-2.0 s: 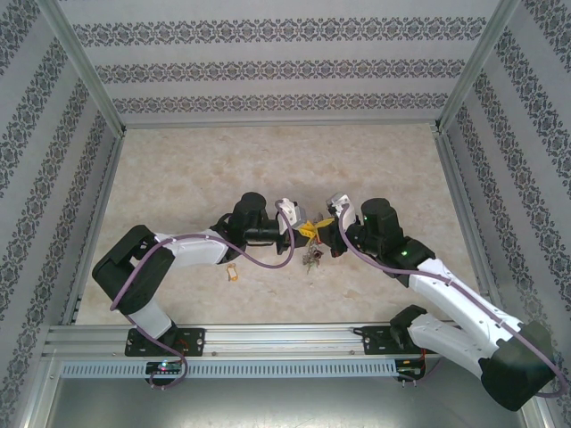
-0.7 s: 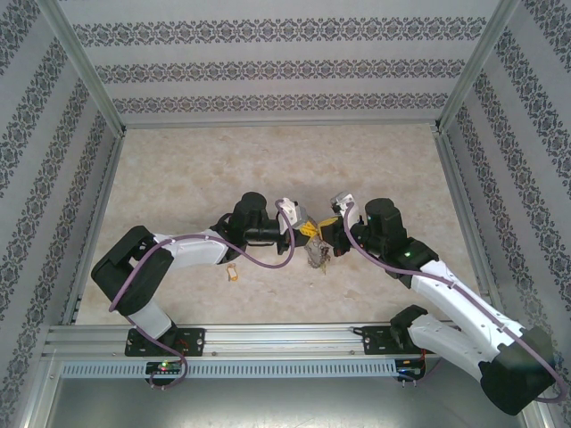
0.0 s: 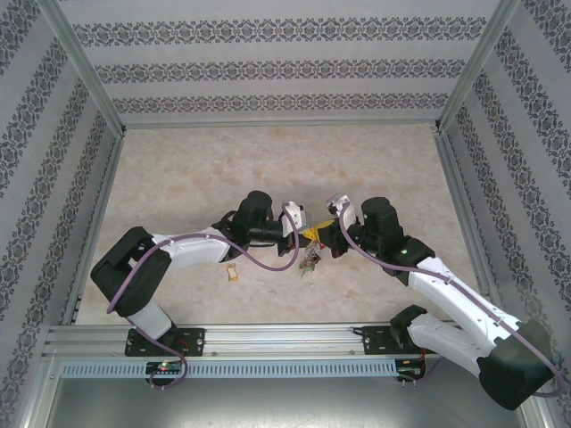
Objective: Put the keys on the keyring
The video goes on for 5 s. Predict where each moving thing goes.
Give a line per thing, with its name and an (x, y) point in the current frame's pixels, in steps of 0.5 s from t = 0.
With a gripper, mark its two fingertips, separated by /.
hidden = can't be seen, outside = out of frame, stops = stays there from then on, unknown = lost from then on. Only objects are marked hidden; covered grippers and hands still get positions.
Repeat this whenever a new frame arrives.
robot's right gripper: (315, 230)/(316, 229) (323, 229)/(324, 229) (326, 229)/(327, 229) (316, 239)/(322, 231) (314, 238)/(316, 235) (319, 236)/(320, 235) (320, 235)/(320, 234) (320, 231)/(320, 231) (322, 227)/(322, 227) (324, 228)/(330, 226) (324, 213)/(335, 219)

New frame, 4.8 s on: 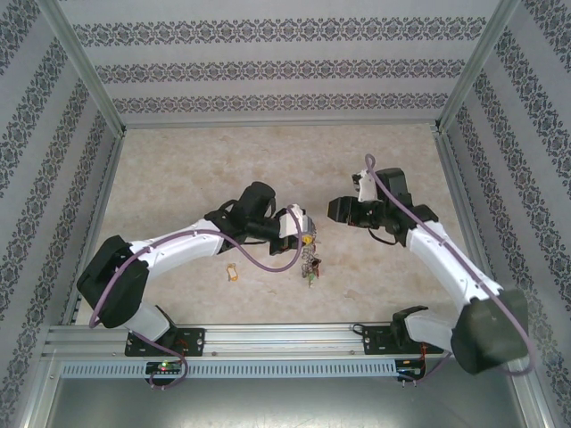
large metal keyring disc with keys: (309, 244) (311, 250) (309, 251) (307, 252) (309, 251) (311, 234) (316, 197) (310, 183) (304, 178) (300, 172) (297, 168)
key with red tag: (316, 241) hidden hidden hidden hidden hidden (306, 185) (312, 168) (304, 164) (297, 159) (298, 152)
robot's left gripper: (311, 240)/(311, 241) (317, 250)/(317, 251) (319, 255)/(319, 255) (319, 258)/(319, 258) (319, 256)/(318, 260) (324, 239)/(319, 266) (271, 174)/(292, 197) (266, 178)/(278, 172) (281, 171)/(287, 165) (283, 162)/(284, 162) (276, 152)/(277, 152)
robot's right gripper: (328, 211)/(339, 213) (315, 215)/(329, 222) (311, 236)/(322, 241) (312, 240)/(321, 243) (313, 241)/(315, 242) (322, 216)/(324, 217) (332, 190)/(333, 190) (328, 177)/(329, 178) (321, 170)/(322, 170) (321, 168)/(322, 169) (340, 181)/(351, 177)

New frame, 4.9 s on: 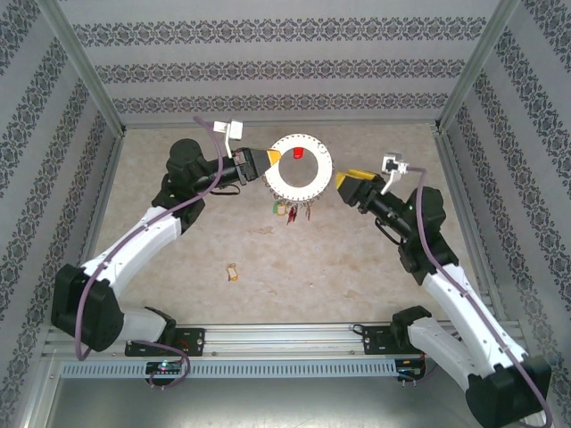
large metal keyring disc with keys: (298, 168) (293, 170) (293, 172) (292, 172) (289, 173) (287, 179) (287, 184) (288, 186) (288, 184) stops
key with red tag: (298, 152) (299, 152) (298, 156) (297, 157) (296, 159) (299, 166) (300, 172) (299, 175) (298, 172) stops
robot's left gripper: (279, 154)/(279, 155) (275, 154)/(275, 155) (275, 157)/(275, 158) (274, 156)/(275, 157) (273, 154)/(275, 154) (275, 164)/(276, 166) stops
robot's right gripper: (338, 174)/(347, 172) (318, 208)/(320, 205) (306, 213)/(308, 210) (307, 210)/(309, 206) (305, 213)/(308, 209) (305, 216)/(308, 212) (293, 219)/(295, 215) (290, 220)/(294, 214) (289, 223)/(294, 214) (291, 220)/(296, 211) (292, 217)/(297, 210)

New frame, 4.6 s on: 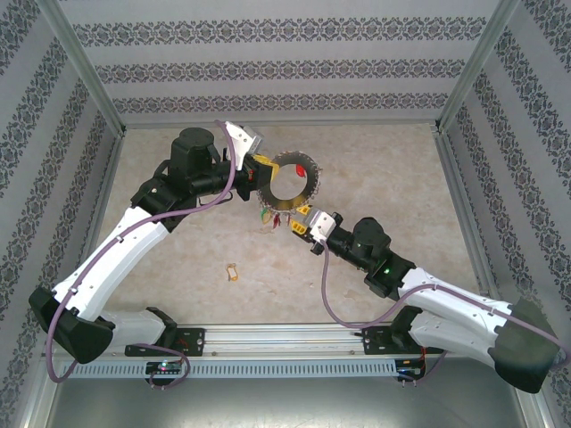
robot's right gripper: (291, 219)/(297, 211) (292, 218)/(297, 211) (288, 221)/(293, 214) (289, 218)/(294, 209) (291, 213)/(297, 206) (289, 212)/(296, 205) (290, 209)/(296, 204) (293, 208)/(296, 205) (291, 208)/(295, 205) (293, 205)/(294, 204) (296, 206)/(296, 206)

